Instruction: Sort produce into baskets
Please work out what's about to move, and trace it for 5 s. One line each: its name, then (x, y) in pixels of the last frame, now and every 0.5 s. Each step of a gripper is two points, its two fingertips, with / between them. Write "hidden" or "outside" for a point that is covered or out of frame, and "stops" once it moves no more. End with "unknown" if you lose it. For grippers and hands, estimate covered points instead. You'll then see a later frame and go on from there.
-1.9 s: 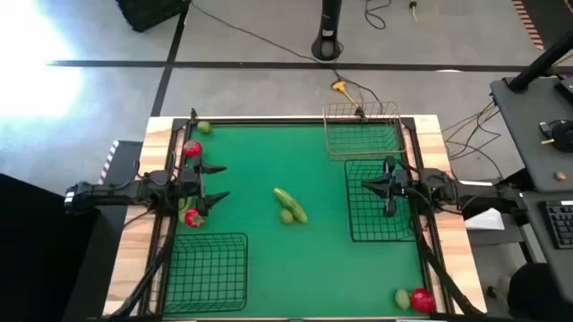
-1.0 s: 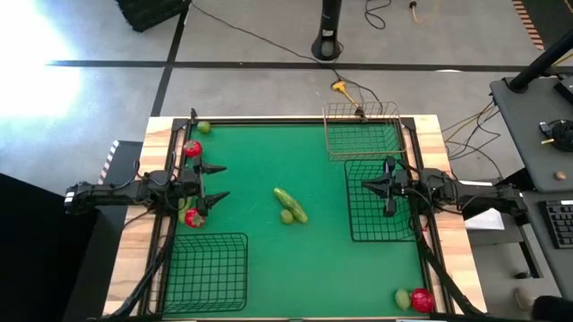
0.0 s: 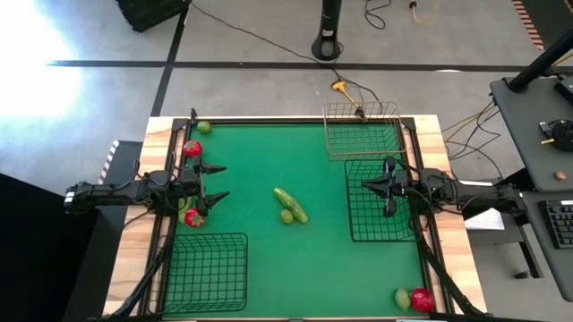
green cucumber: (291, 205) (291, 205) (291, 205) (291, 205) (291, 205) (291, 205) (291, 205) (291, 205) (291, 203) (291, 201) (344, 195)
robot's right gripper: (359, 186)/(359, 186) (359, 186)/(359, 186) (362, 198)/(362, 198) (366, 213)/(366, 213) (348, 219)/(347, 219) (318, 235)/(313, 221) (302, 231)/(301, 210) (296, 216)/(302, 199) (295, 217)/(301, 201) (297, 210)/(300, 203) (346, 197)/(352, 189)

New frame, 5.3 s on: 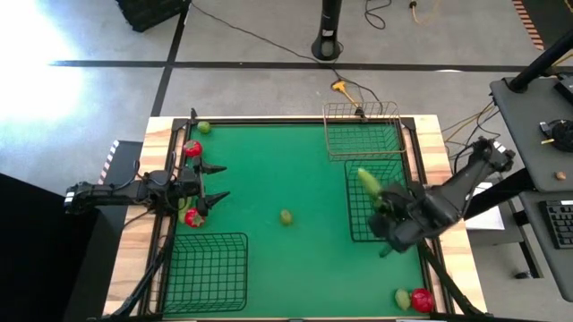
green cucumber: (376, 191) (376, 199) (374, 203) stops
robot's left gripper: (227, 169)/(229, 192) (227, 169)/(229, 192) (227, 169)/(229, 192) (227, 169)/(229, 192) (227, 169)/(229, 192) (224, 166)/(220, 183) (204, 141)/(206, 144) (226, 165)/(218, 177) (247, 194)/(249, 209) (196, 185)/(218, 195) (187, 172)/(204, 181)
robot's right gripper: (377, 208)/(384, 203) (378, 218)/(386, 213) (377, 212)/(383, 207) (378, 217)/(385, 205) (371, 206)/(380, 190) (378, 184)/(389, 173) (395, 181)/(406, 171) (349, 206)/(355, 194) (352, 206)/(358, 194) (352, 209)/(357, 196) (361, 225)/(363, 211)

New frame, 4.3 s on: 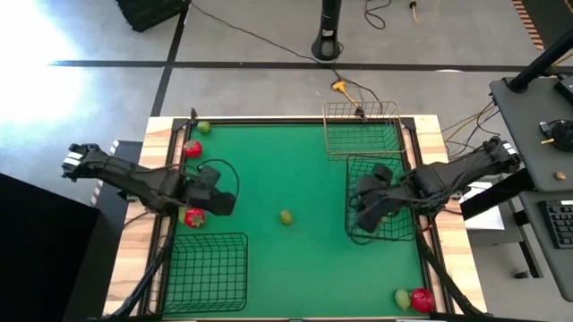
green cucumber: (186, 200) (186, 200) (186, 200) (186, 200) (185, 201) (211, 196) (244, 190) (276, 184) (288, 184) stops
red pomegranate: (195, 217) (195, 217) (195, 217) (195, 217) (204, 217) (218, 205) (234, 190) (249, 176) (247, 175) (245, 182) (247, 185)
robot's left gripper: (212, 188)/(231, 198) (190, 176)/(209, 184) (186, 178)/(203, 187) (177, 187)/(194, 195) (181, 190)/(191, 196) (206, 175)/(214, 178) (270, 164)/(278, 166) (282, 170)/(292, 174) (286, 187)/(295, 196) (264, 219)/(270, 231) (259, 213)/(267, 225)
robot's right gripper: (351, 206)/(355, 193) (357, 220)/(361, 207) (361, 223)/(364, 210) (363, 221)/(367, 208) (356, 212)/(360, 198) (356, 210)/(359, 196) (355, 215)/(357, 200) (352, 228)/(351, 213) (335, 240)/(330, 221) (303, 219)/(296, 199) (301, 189)/(290, 174)

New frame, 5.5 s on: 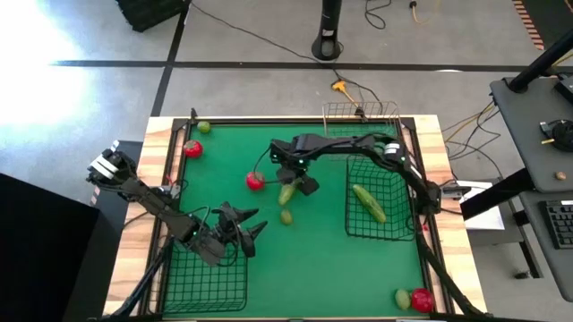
green cucumber: (291, 185) (284, 182) (329, 174) (374, 183) (379, 193) (382, 193) stops
robot's left gripper: (260, 211)/(267, 222) (260, 211)/(268, 222) (269, 213)/(276, 229) (281, 207)/(288, 221) (288, 204)/(294, 219) (292, 208)/(297, 223) (294, 211)/(298, 227) (271, 215)/(278, 232) (258, 212)/(264, 228) (254, 207)/(262, 222) (236, 206)/(247, 219)
robot's right gripper: (297, 188)/(289, 176) (292, 185)/(290, 176) (335, 188)/(338, 177) (378, 195)/(389, 192) (375, 202)/(385, 197) (371, 207)/(387, 197) (342, 203)/(357, 191) (311, 217)/(316, 196) (289, 220)/(291, 201) (286, 226)/(287, 211) (282, 224)/(283, 211)

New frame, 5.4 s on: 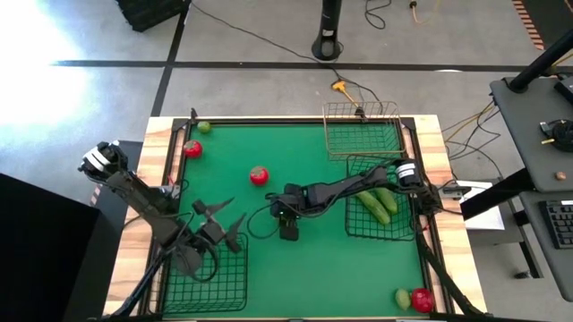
robot's left gripper: (235, 199)/(246, 212) (240, 195)/(250, 208) (240, 195)/(250, 208) (239, 195)/(250, 208) (239, 195)/(249, 208) (245, 193)/(254, 206) (245, 192)/(255, 205) (245, 181)/(256, 193) stops
robot's right gripper: (280, 219)/(282, 209) (322, 142)/(330, 135) (354, 130)/(364, 128) (356, 141)/(368, 138) (361, 134)/(377, 130) (364, 193)/(376, 189) (379, 272)/(392, 264) (397, 305)/(415, 289) (396, 311)/(409, 293) (402, 318)/(412, 301) (404, 315)/(410, 303)

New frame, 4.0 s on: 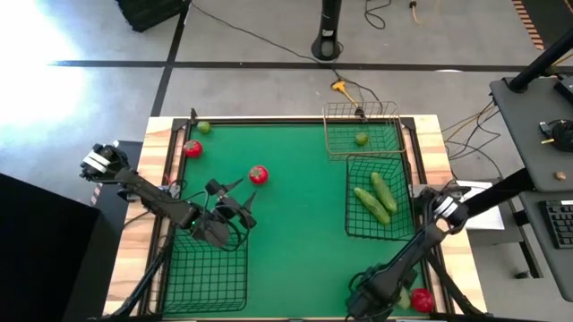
pale green oval fruit: (402, 299) (399, 302) (396, 305) (393, 307) hidden (366, 131) (367, 138) stops
robot's left gripper: (246, 179)/(257, 191) (246, 180)/(257, 191) (246, 180)/(257, 191) (247, 181)/(258, 192) (248, 199)/(257, 213) (248, 210)/(255, 226) (260, 183)/(269, 198) (236, 129)/(247, 138) (209, 120)/(220, 125) (201, 119)/(215, 122) (204, 123)/(218, 124)
robot's right gripper: (396, 311)/(409, 293) (402, 318)/(412, 301) (404, 315)/(410, 303) (371, 303)/(379, 294) (348, 175)/(358, 170) (366, 124)/(375, 123) (361, 135)/(373, 130) (346, 142)/(358, 132) (332, 203)/(336, 189) (328, 206)/(334, 189) (327, 206)/(333, 189)

